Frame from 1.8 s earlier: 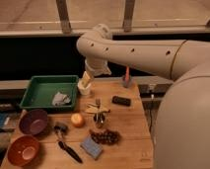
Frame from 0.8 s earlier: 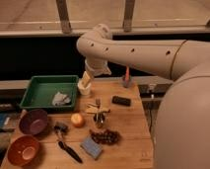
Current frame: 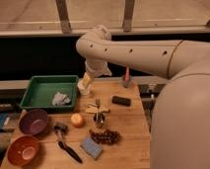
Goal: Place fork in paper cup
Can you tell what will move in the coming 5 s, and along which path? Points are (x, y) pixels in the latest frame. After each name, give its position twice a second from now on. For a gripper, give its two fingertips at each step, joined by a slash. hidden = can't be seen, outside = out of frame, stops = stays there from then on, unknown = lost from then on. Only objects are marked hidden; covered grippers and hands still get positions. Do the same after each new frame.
robot's right gripper: (87, 87)/(107, 75) (90, 94)/(109, 82) (89, 101)/(108, 90) (88, 108)/(107, 100) (88, 109)/(107, 100) (88, 111)/(106, 103) (88, 112)/(107, 105) (87, 112)/(106, 104) (89, 110)/(105, 103) (95, 107)/(99, 105) (97, 105)/(98, 105)

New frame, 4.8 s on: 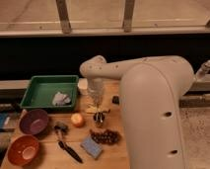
metal fork: (98, 111) (99, 110) (103, 107) (101, 101) (99, 93) (98, 80) (97, 79) (100, 74) (98, 71) (93, 71) (90, 71)
robot's right gripper: (97, 105)/(98, 105) (98, 104)/(99, 104) (103, 101)/(104, 100) (101, 94)/(103, 93) (99, 87)/(100, 86) (99, 75)/(101, 74) (99, 72)/(100, 72) (101, 69)/(103, 68) (99, 66)/(100, 65) (94, 65)/(95, 65) (91, 65)/(92, 64)

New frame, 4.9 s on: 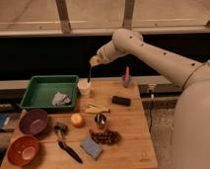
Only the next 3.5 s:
metal fork: (90, 70) (90, 71) (89, 74) (87, 74) (86, 75) (86, 76) (87, 81) (88, 84)
robot's right gripper: (91, 65)/(92, 64) (91, 66)/(92, 65) (90, 68)/(91, 68) (90, 69)/(91, 69) (86, 69)/(87, 69) (84, 71)/(91, 69) (82, 75)/(95, 70) (80, 76)/(92, 71)

